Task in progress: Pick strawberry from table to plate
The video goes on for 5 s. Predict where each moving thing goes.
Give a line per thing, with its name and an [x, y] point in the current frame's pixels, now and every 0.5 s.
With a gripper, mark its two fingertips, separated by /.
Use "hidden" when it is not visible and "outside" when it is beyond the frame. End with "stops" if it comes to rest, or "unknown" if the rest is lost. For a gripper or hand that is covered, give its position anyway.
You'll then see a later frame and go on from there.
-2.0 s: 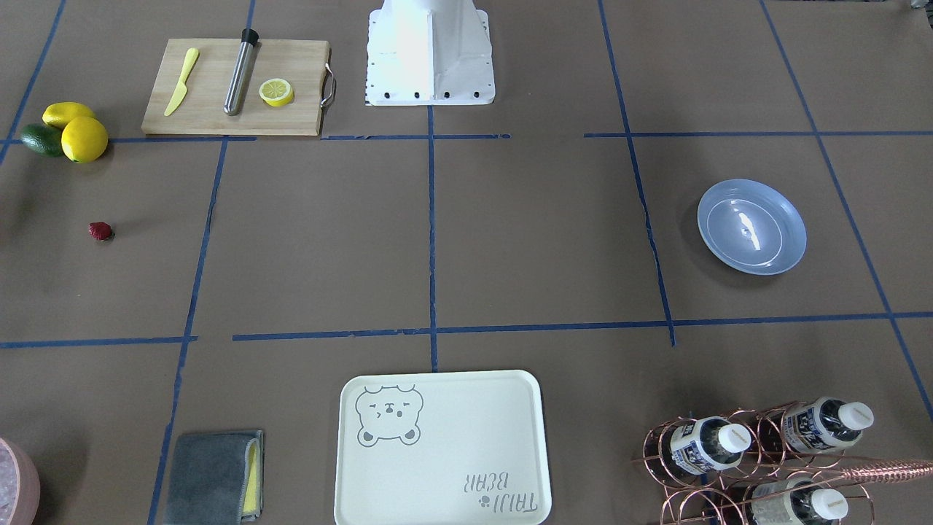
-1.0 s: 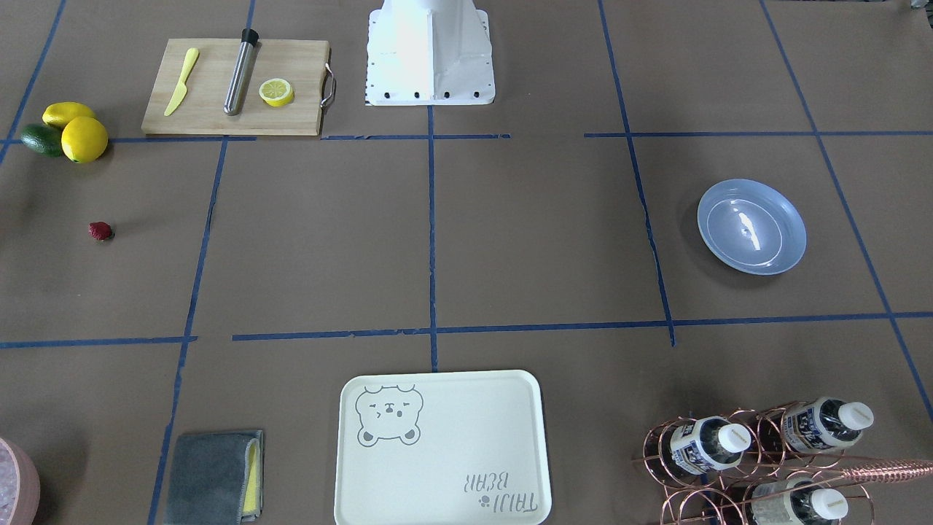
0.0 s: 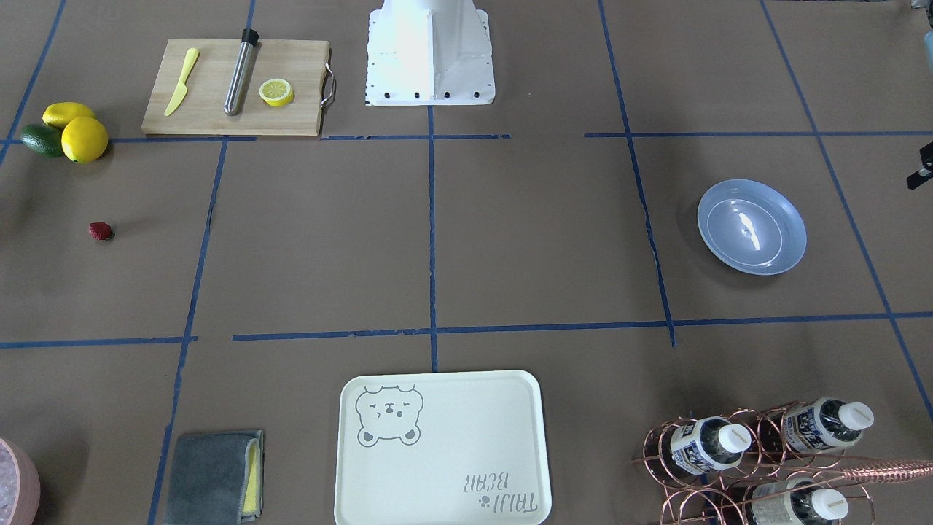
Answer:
light blue plate: [752, 226] [752, 226] [746, 224] [734, 221] [721, 217] [641, 215] [525, 214] [445, 214] [437, 216] [430, 219] [428, 219]
robot's left gripper: outside/[906, 186] [856, 233]/[810, 220] [817, 236]/[776, 228] [804, 236]/[774, 230] [783, 231]/[776, 230] [716, 227]/[713, 226] [554, 230]/[552, 229] [490, 220]/[487, 219] [481, 225]/[478, 225] stops

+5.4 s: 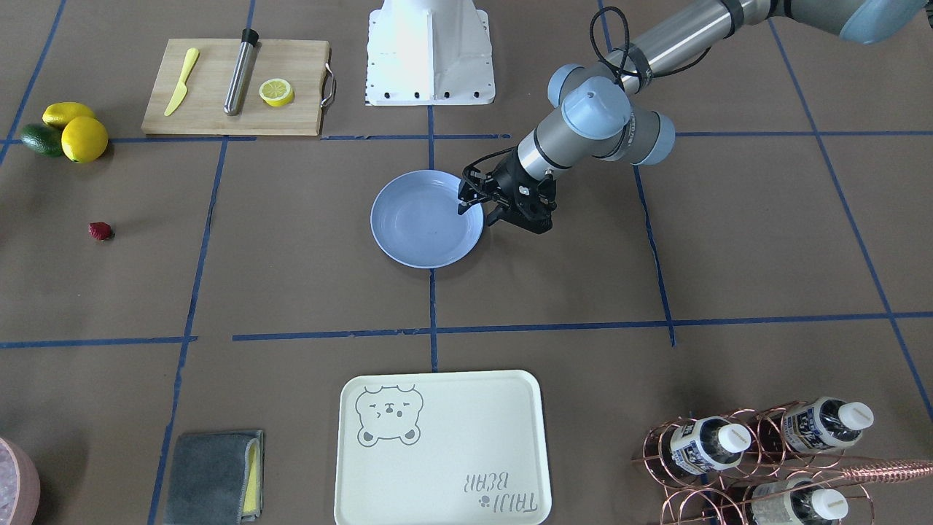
red strawberry: [101, 230] [101, 230] [101, 230] [103, 230] [124, 223] [144, 216] [237, 211] [350, 208] [414, 210] [423, 218] [426, 221]
robot's left gripper: [479, 222]/[460, 214] [475, 206]/[441, 192] [479, 207]/[444, 193] [479, 206]/[444, 192] [478, 202]/[443, 188] [480, 199]/[445, 184] [503, 188]/[468, 171] [519, 184]/[484, 167] stops
robot's right gripper: outside [49, 214]/outside [106, 232]/[56, 237] [121, 234]/[71, 240] [114, 236]/[90, 238] [146, 222]/[129, 224] [300, 208]/[285, 207] [404, 204]/[389, 202] [429, 218]/[414, 216] [437, 227]/[421, 224] [442, 230]/[417, 226]

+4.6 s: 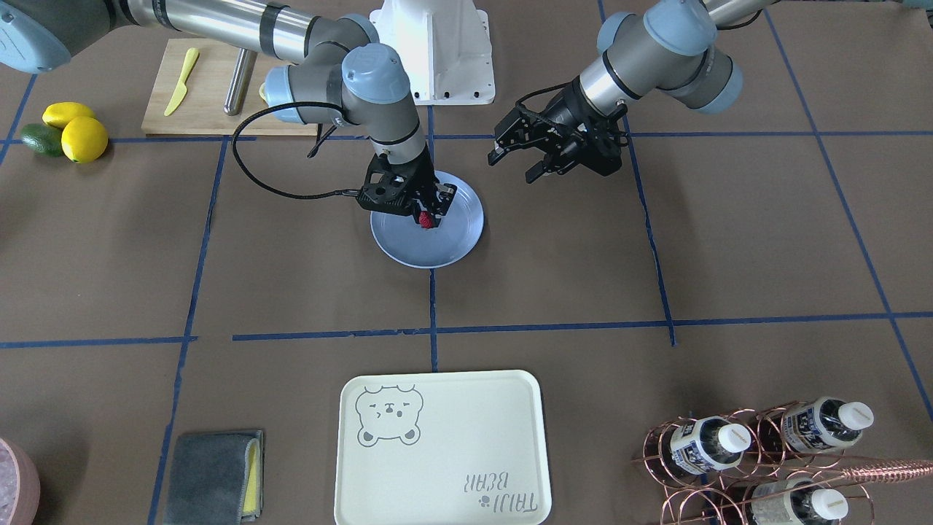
robot's left gripper: [522, 181]/[487, 163] [521, 181]/[486, 164] [531, 186]/[496, 170] [578, 205]/[543, 193] [683, 223]/[644, 210] [799, 209]/[756, 191] [895, 181]/[849, 160] outside/[922, 144] outside stops
robot's right gripper: [436, 228]/[421, 225] [447, 230]/[412, 223] [436, 222]/[390, 213] [334, 209]/[287, 202] [190, 203]/[134, 200] [20, 197]/outside outside outside stops

